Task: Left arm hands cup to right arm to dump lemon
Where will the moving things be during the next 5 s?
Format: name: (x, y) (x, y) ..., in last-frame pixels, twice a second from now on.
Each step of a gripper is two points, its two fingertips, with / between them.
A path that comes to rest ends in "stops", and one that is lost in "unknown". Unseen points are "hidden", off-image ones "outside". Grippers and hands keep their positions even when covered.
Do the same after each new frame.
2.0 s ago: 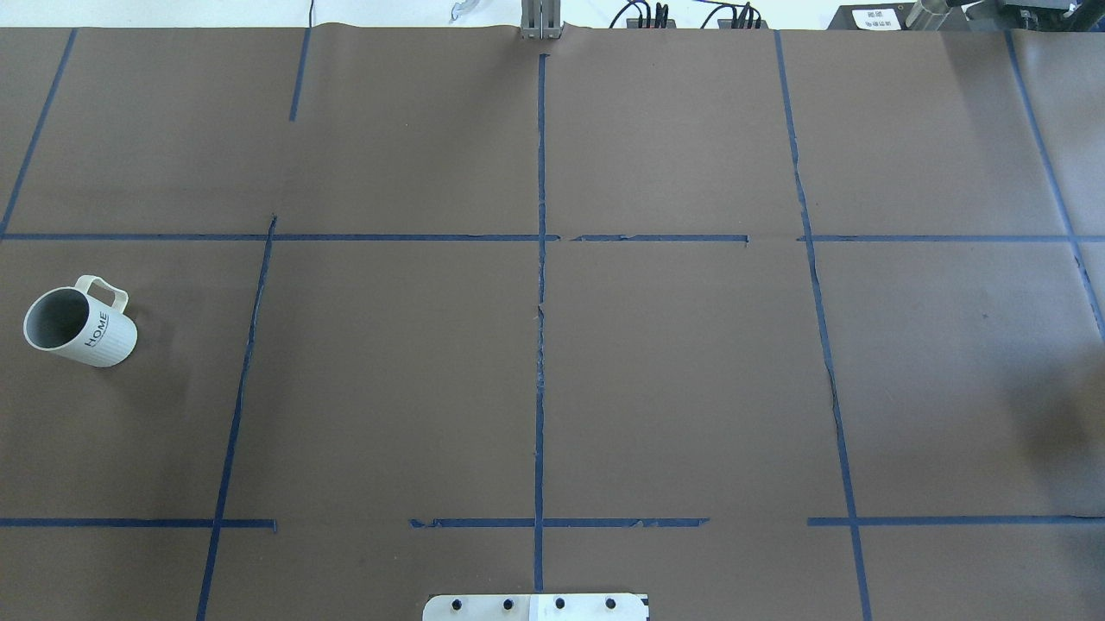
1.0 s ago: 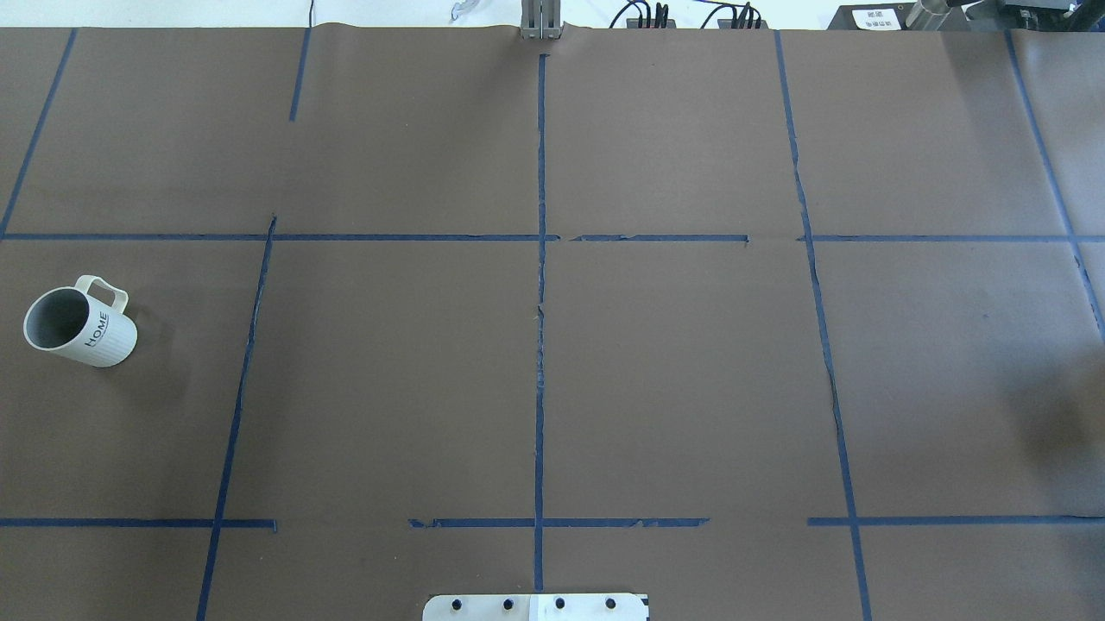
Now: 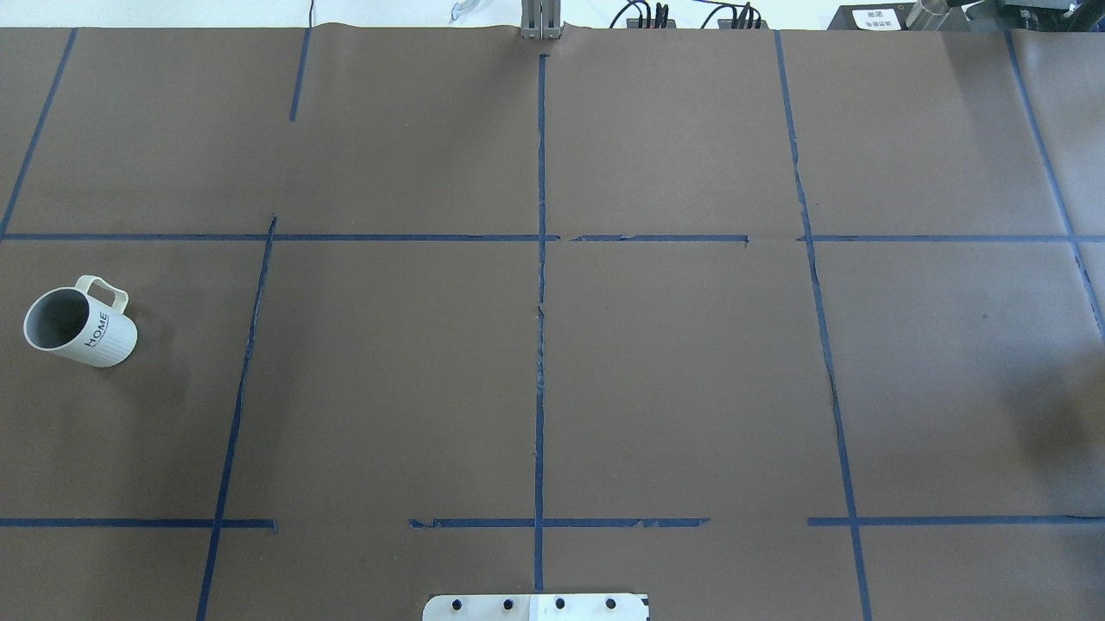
white HOME mug: (81, 324) (81, 324) (81, 324) (81, 324) (114, 293) (190, 231) (352, 208) (452, 192) (504, 197) (549, 214) (574, 236)
robot's left gripper: outside outside/(36, 317) outside/(59, 323) (17, 322)/(60, 325) (74, 294)/(76, 294) (155, 228)/(158, 228) (312, 211)/(315, 210) (413, 197)/(416, 196) (468, 204)/(470, 203) (513, 223)/(515, 221) (538, 246)/(542, 244)
robot's right gripper: outside outside outside outside outside (943, 260)/(1000, 240) (781, 231)/(839, 206) (647, 252)/(708, 218) (585, 289)/(652, 253) (564, 285)/(632, 250) (560, 286)/(628, 251)

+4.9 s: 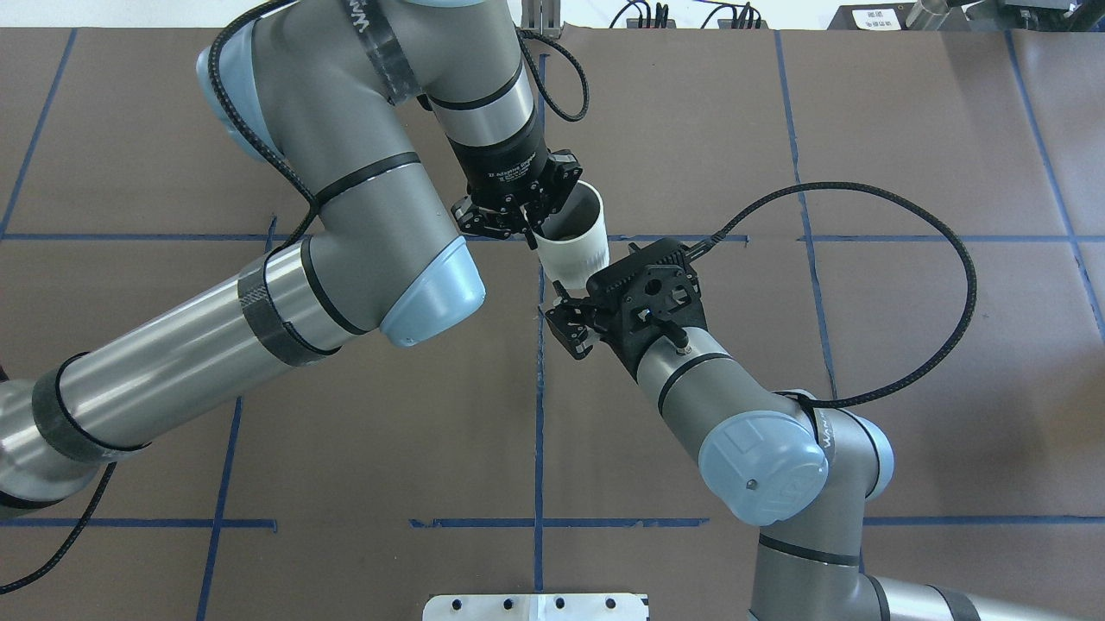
white HOME mug: (572, 233) (585, 250) (594, 260) (597, 265) (592, 269) (611, 271) (726, 277) (884, 252) (1030, 256) hidden hidden
robot's left gripper: (535, 242)/(538, 241) (549, 260)/(552, 258) (558, 274)/(561, 272) (566, 284)/(569, 282) (564, 286)/(575, 281) (526, 272)/(602, 234) (506, 267)/(588, 225) (493, 272)/(574, 231) (492, 272)/(572, 231) stops
robot's right gripper: (560, 286)/(629, 251) (560, 286)/(628, 251) (561, 286)/(629, 251) (561, 289)/(628, 255) (560, 293)/(621, 261) (573, 296)/(634, 264) (687, 302)/(749, 271) (830, 270)/(897, 254) (983, 257)/(1030, 262) outside outside

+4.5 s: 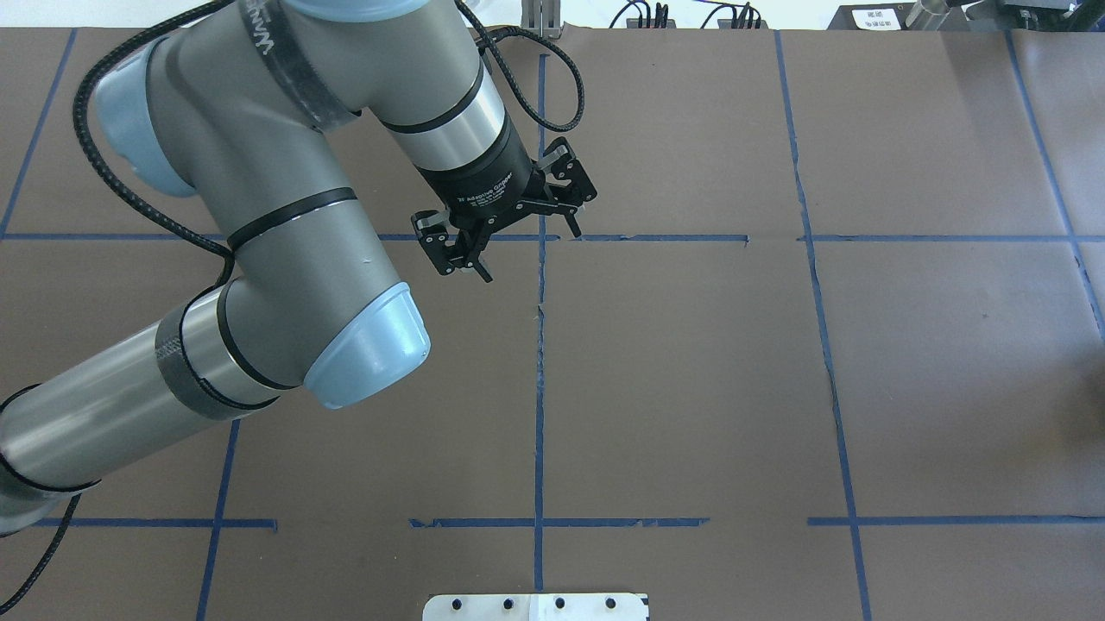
white HOME mug: hidden hidden hidden hidden hidden hidden hidden hidden (1102, 104) (1037, 90) (910, 105)
robot's left gripper: (491, 273)/(571, 232) (484, 272)/(563, 232) (484, 271)/(563, 231) (488, 271)/(568, 229) (487, 268)/(566, 225) (486, 268)/(565, 225) (482, 268)/(561, 225) (478, 269)/(558, 225) (477, 269)/(556, 226) stops
robot's right gripper: outside outside outside outside outside outside outside outside outside (1031, 53)/(1011, 110) (869, 101)/(904, 120)

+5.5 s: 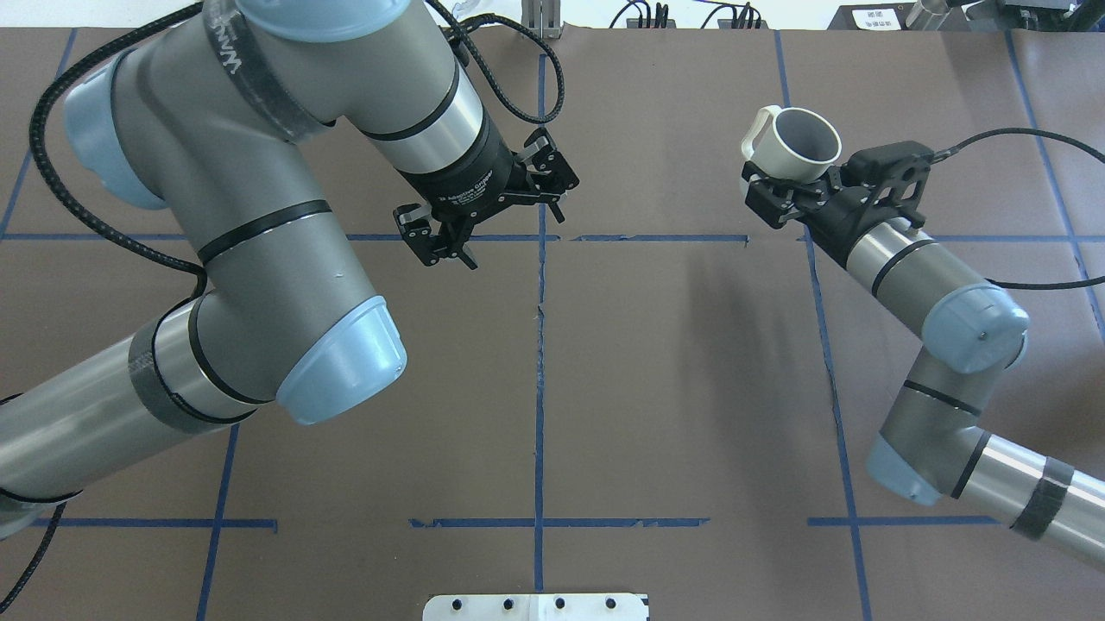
white HOME mug: (793, 147) (673, 199) (620, 227) (604, 244) (598, 256) (594, 258) (592, 257) (598, 251) (607, 250) (609, 227) (545, 182)
robot's left gripper: (476, 260)/(555, 217) (505, 238)/(584, 198) (531, 250)/(607, 213) (539, 262)/(607, 231) (542, 263)/(601, 236) (544, 264)/(594, 241) (552, 265)/(588, 248) (560, 261)/(578, 253) (574, 255)/(577, 254) (577, 233)/(580, 231) (510, 187)/(513, 185)
robot's right gripper: (745, 167)/(796, 157) (630, 219)/(687, 200) (578, 243)/(637, 222) (569, 243)/(629, 223) (564, 262)/(625, 242) (561, 263)/(622, 243) (560, 261)/(622, 240) (564, 256)/(625, 236) (572, 266)/(635, 245) (576, 288)/(642, 265) (586, 285)/(652, 263)

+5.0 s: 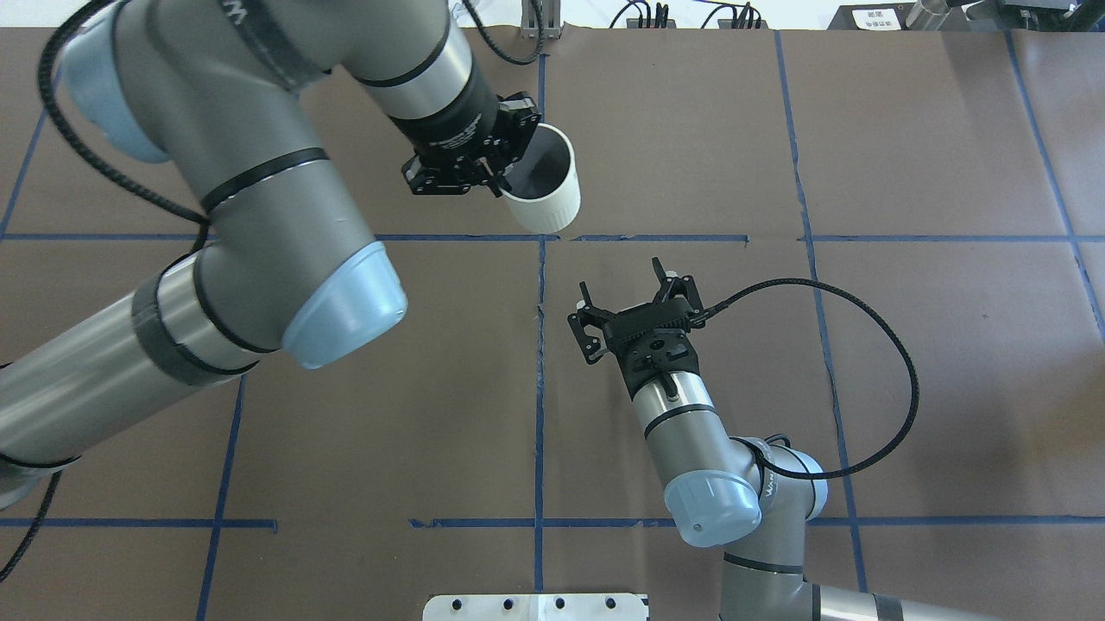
white HOME mug: (539, 178) (386, 222) (237, 257) (115, 285) (68, 308) (58, 323) stops
robot's left gripper: (496, 189)/(499, 187) (341, 225)/(344, 224) (179, 254)/(182, 253) (64, 287)/(67, 287) (14, 310)/(16, 310) (6, 324)/(9, 324) (9, 323)/(13, 323) (25, 307)/(33, 306) outside/(34, 296) outside outside
robot's right gripper: (589, 283)/(655, 261) (646, 251)/(709, 229) (701, 210)/(763, 187) (770, 176)/(829, 155) (867, 149)/(924, 135) (952, 133)/(1005, 129) (1011, 125)/(1060, 127) (1034, 148)/(1083, 147) (1053, 167)/(1102, 163) (1073, 196)/outside outside

